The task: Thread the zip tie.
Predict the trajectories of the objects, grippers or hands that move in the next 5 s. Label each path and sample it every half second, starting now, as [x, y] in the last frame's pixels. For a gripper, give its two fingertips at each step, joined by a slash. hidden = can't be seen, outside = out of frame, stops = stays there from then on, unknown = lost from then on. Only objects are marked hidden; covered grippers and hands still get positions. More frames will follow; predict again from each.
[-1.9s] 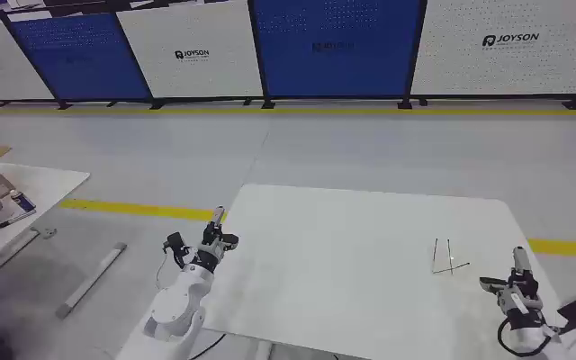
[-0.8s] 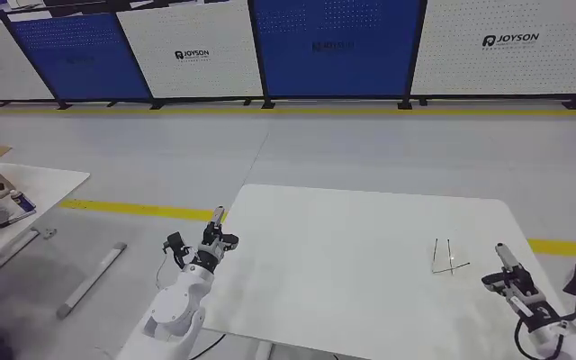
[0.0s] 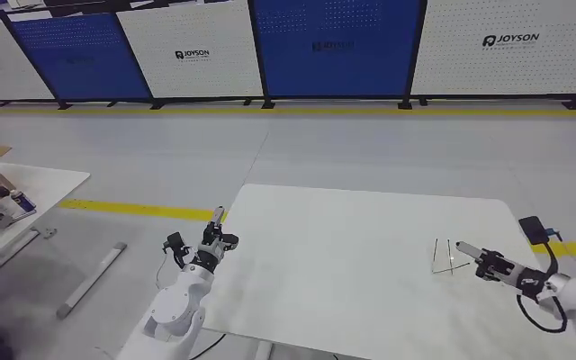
robot's right gripper: [458, 244]/[479, 264] [459, 241]/[480, 262] [454, 252]/[478, 267] [453, 249]/[478, 266] [456, 252]/[485, 267] [452, 248]/[479, 269] [455, 246]/[484, 270] [451, 252]/[483, 277] [453, 249]/[486, 275] [456, 255]/[476, 272] [456, 256]/[474, 271]

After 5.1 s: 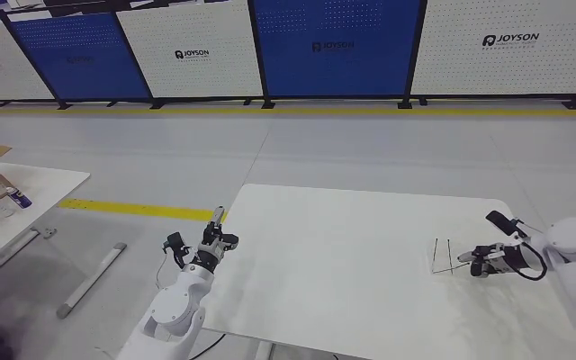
black zip tie: [451, 268] [451, 268] [451, 268] [450, 267] [453, 265] [457, 264] [462, 262] [447, 259] [433, 255] [419, 251] [404, 253]
robot's right gripper: [457, 257]/[473, 270] [459, 258]/[471, 268] [460, 258]/[470, 266] [463, 260]/[467, 263] [469, 260]/[469, 260] [477, 256]/[477, 257] [479, 255]/[480, 256] [461, 247]/[461, 248] [452, 250]/[452, 250] [439, 240]/[439, 240] [420, 248]/[420, 249]

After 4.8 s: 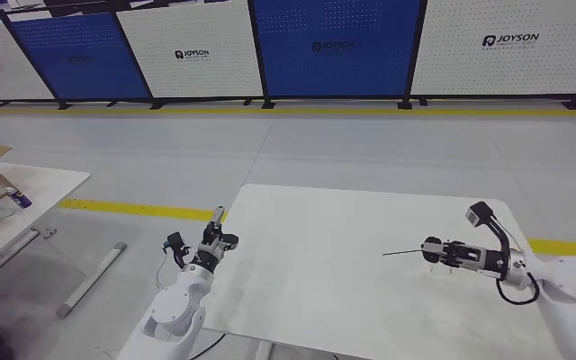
black zip tie: [404, 252] [403, 254] [400, 251] [383, 250] [381, 249] [372, 247] [370, 238] [370, 229] stops
robot's left gripper: [231, 236]/[220, 205] [231, 236]/[220, 205] [231, 236]/[220, 205] [231, 236]/[220, 205] [231, 236]/[220, 205] [231, 236]/[220, 205] [231, 236]/[220, 205] [231, 236]/[220, 205] [262, 238]/[249, 198] [267, 239]/[254, 199] [290, 258]/[283, 216]
robot's right gripper: [421, 246]/[421, 246] [420, 248]/[420, 249] [417, 246]/[416, 246] [400, 244]/[401, 244] [398, 243]/[399, 243] [383, 239]/[383, 239] [385, 231]/[386, 231] [384, 224]/[384, 223] stops

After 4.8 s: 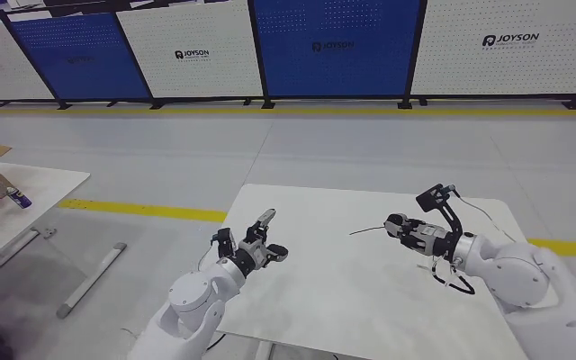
black zip tie: [370, 229] [360, 231] [352, 233] [347, 235] [341, 239] [340, 240] [336, 244] stops
robot's left gripper: [282, 248]/[272, 207] [289, 256]/[280, 214] [299, 266]/[290, 222] [313, 266]/[297, 218] [317, 264]/[300, 215] [334, 265]/[316, 212] [335, 272]/[319, 219] [337, 264]/[317, 212] [340, 261]/[328, 226] [339, 249]/[335, 239] [337, 247]/[335, 240]
robot's right gripper: [384, 224]/[384, 223] [381, 225]/[382, 225] [363, 225]/[363, 225] [355, 232]/[355, 231] [350, 235]/[350, 234] [350, 235]/[350, 234] [342, 240]/[343, 239] stops

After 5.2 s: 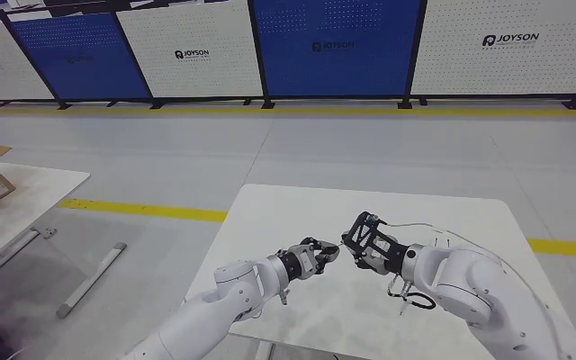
robot's left gripper: [336, 245]/[336, 244] [336, 246]/[336, 246] [330, 242]/[330, 242] [329, 243]/[329, 242] [328, 240]/[328, 239] [329, 237]/[329, 237] [328, 239]/[328, 239] [332, 241]/[332, 241] [333, 243]/[333, 243] [332, 241]/[332, 240] [329, 252]/[333, 231]
robot's right gripper: [342, 241]/[342, 240] [337, 249]/[351, 229] [346, 261]/[372, 237] [349, 252]/[370, 240] [360, 250]/[368, 253] [357, 249]/[359, 263] [357, 243]/[356, 264] [352, 242]/[352, 264] [346, 249]/[346, 256] stops

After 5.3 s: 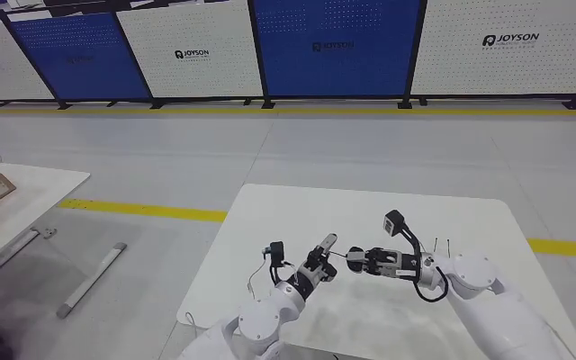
black zip tie: [331, 252] [331, 251] [331, 251] [331, 250] [331, 249] [330, 248] [324, 247] [317, 247] [316, 246] [317, 235] [318, 224]
robot's left gripper: [329, 265]/[334, 232] [329, 263]/[331, 230] [328, 258]/[329, 228] [332, 256]/[334, 233] [337, 244]/[337, 244] [334, 243]/[334, 243] [329, 243]/[329, 243] [319, 242]/[319, 242] [318, 242]/[318, 242] [318, 237]/[318, 237] [316, 218]/[315, 218]
robot's right gripper: [345, 256]/[345, 256] [346, 255]/[346, 256] [346, 255]/[346, 256] [346, 255]/[346, 256] [346, 255]/[346, 256] [349, 248]/[349, 256] [374, 236]/[367, 260] [374, 236]/[367, 260] [397, 234]/[388, 255] [405, 239]/[398, 259] [405, 239]/[398, 259]

